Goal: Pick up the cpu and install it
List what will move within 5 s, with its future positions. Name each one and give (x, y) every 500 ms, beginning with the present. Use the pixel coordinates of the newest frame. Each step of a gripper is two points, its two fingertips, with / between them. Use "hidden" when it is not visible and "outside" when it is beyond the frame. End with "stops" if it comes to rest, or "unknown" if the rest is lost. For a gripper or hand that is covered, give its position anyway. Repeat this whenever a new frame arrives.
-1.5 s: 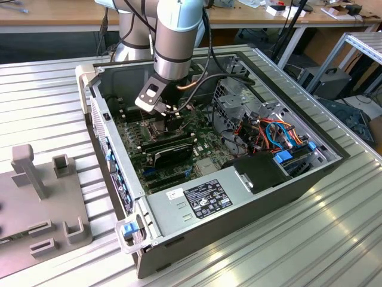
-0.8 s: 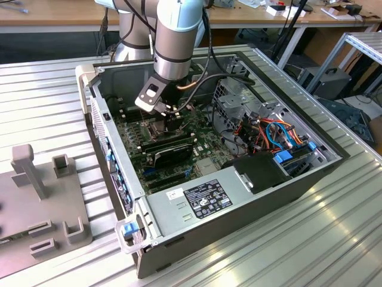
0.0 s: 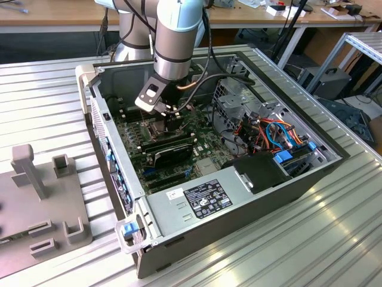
gripper: (167, 133)/(160, 121) (168, 133)/(160, 119) (169, 134)/(159, 118) (169, 133)/(159, 117) (169, 130)/(159, 114) stops

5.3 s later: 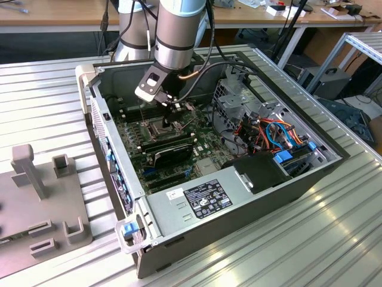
gripper: (168, 126)/(160, 113) (165, 124)/(162, 118) (163, 121)/(163, 121) (163, 121)/(163, 121) (163, 123)/(163, 122) (163, 124)/(163, 123) stops

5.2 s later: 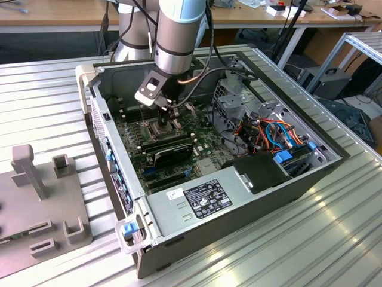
gripper: (163, 125)/(163, 125) (164, 120)/(163, 120) (164, 116)/(164, 116) (165, 112)/(165, 112) stops

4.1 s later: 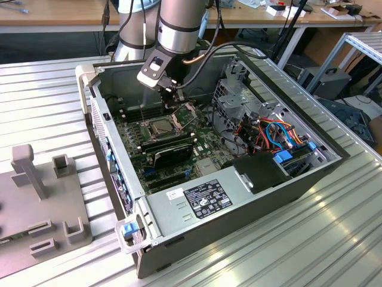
gripper: (166, 111)/(166, 111) (166, 111)/(166, 111) (166, 111)/(166, 110) (167, 110)/(166, 110) (167, 110)/(166, 110) (167, 110)/(167, 109) (167, 109)/(167, 109) (169, 109)/(169, 109) (172, 108)/(172, 108) (175, 108)/(174, 108) (176, 107)/(176, 107)

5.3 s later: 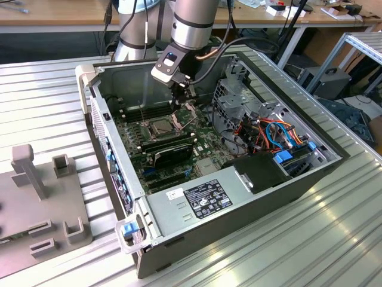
gripper: (176, 107)/(176, 107) (179, 107)/(179, 107) (183, 106)/(183, 106) (188, 105)/(188, 105) (196, 103)/(196, 103) (199, 103)/(198, 103) stops

